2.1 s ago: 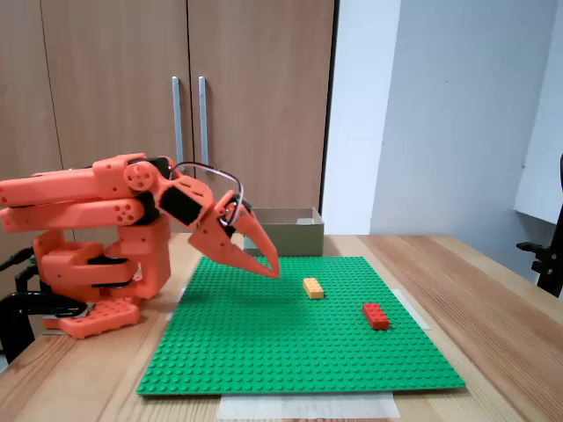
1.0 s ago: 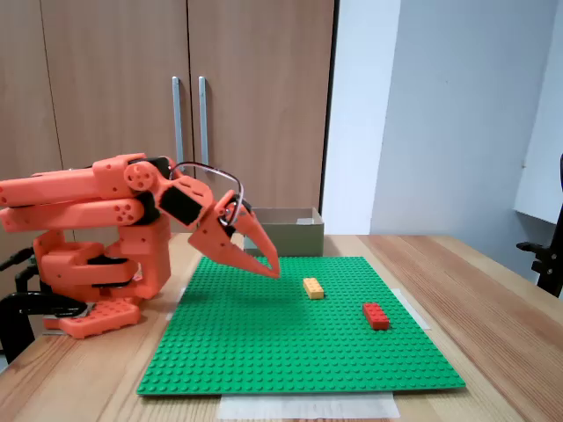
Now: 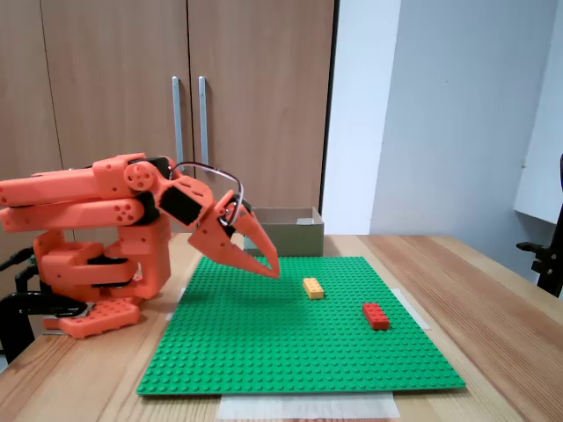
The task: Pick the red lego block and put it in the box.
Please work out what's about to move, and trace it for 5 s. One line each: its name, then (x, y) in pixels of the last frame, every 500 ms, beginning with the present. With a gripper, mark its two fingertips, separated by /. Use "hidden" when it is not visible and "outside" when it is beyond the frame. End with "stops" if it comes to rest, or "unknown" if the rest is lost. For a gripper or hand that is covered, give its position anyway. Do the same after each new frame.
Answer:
gripper: (272, 292)/(272, 292) (272, 292)/(272, 292) (272, 292)/(272, 292) (272, 292)/(272, 292) (272, 292)/(272, 292) (272, 292)/(272, 292) (272, 292)/(272, 292) (272, 292)/(272, 292) (272, 283)/(272, 283) (285, 248)/(285, 248) (287, 254)/(287, 254)

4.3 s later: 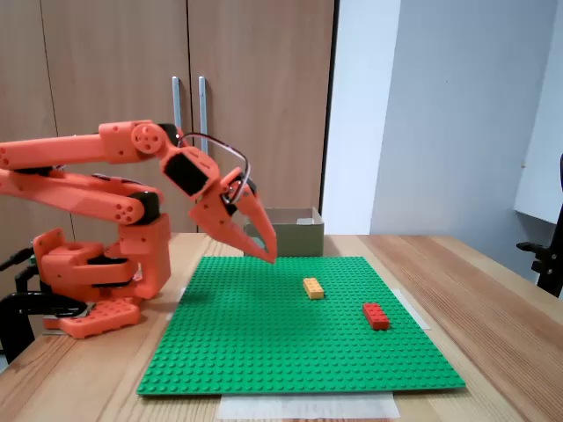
gripper: (275, 263)/(275, 263) (295, 249)/(295, 249) (283, 266)/(283, 266) (313, 283)/(328, 282) (342, 296)/(363, 295) (350, 299)/(372, 298) (351, 305)/(383, 304) (350, 309)/(382, 309) (349, 311)/(382, 311) (350, 317)/(383, 317) (351, 321)/(385, 322)

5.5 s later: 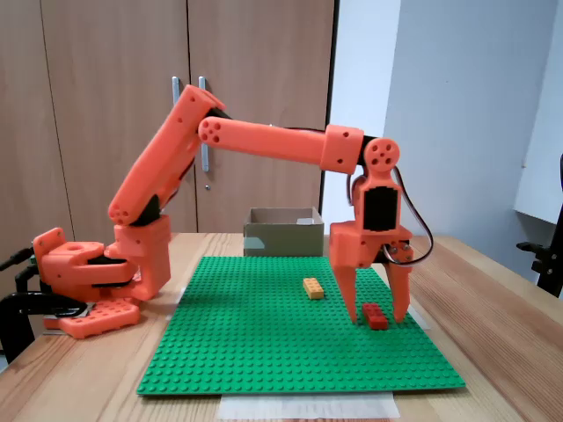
red lego block: (375, 316) (375, 316) (375, 316) (375, 316) (376, 316) (376, 316) (376, 316) (379, 305) (377, 274) (350, 225) (320, 192)
gripper: (357, 322)/(391, 322) (364, 324)/(398, 323) (367, 326)/(401, 325) (371, 329)/(389, 328) (372, 330)/(385, 329) (373, 331)/(385, 330) (373, 330)/(385, 330) (376, 320)/(388, 319) (378, 290)/(390, 288) (352, 237)/(361, 233) (319, 199)/(326, 194)

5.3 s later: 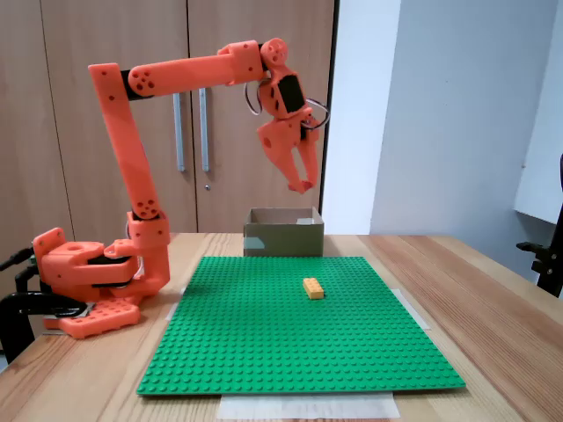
red lego block: (301, 186) (289, 183) (294, 193) (295, 194) (297, 196) (298, 195) (298, 194) hidden hidden hidden hidden
gripper: (306, 194)/(313, 190) (293, 190)/(299, 186) (299, 200)/(304, 197) (301, 201)/(305, 198) (302, 203)/(306, 199) (303, 205)/(307, 202) (303, 202)/(307, 198) (307, 202)/(311, 198) (314, 204)/(327, 192) (326, 187)/(340, 172) (337, 195)/(351, 179)

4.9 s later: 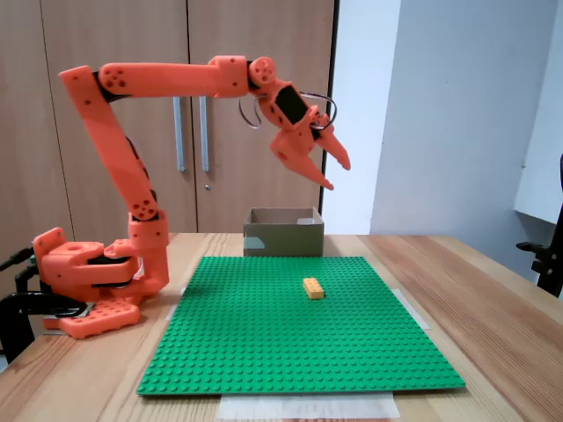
gripper: (335, 188)/(348, 172) (329, 222)/(330, 221) (290, 251)/(290, 251) (274, 284)/(274, 284) (270, 292)/(270, 292) stops

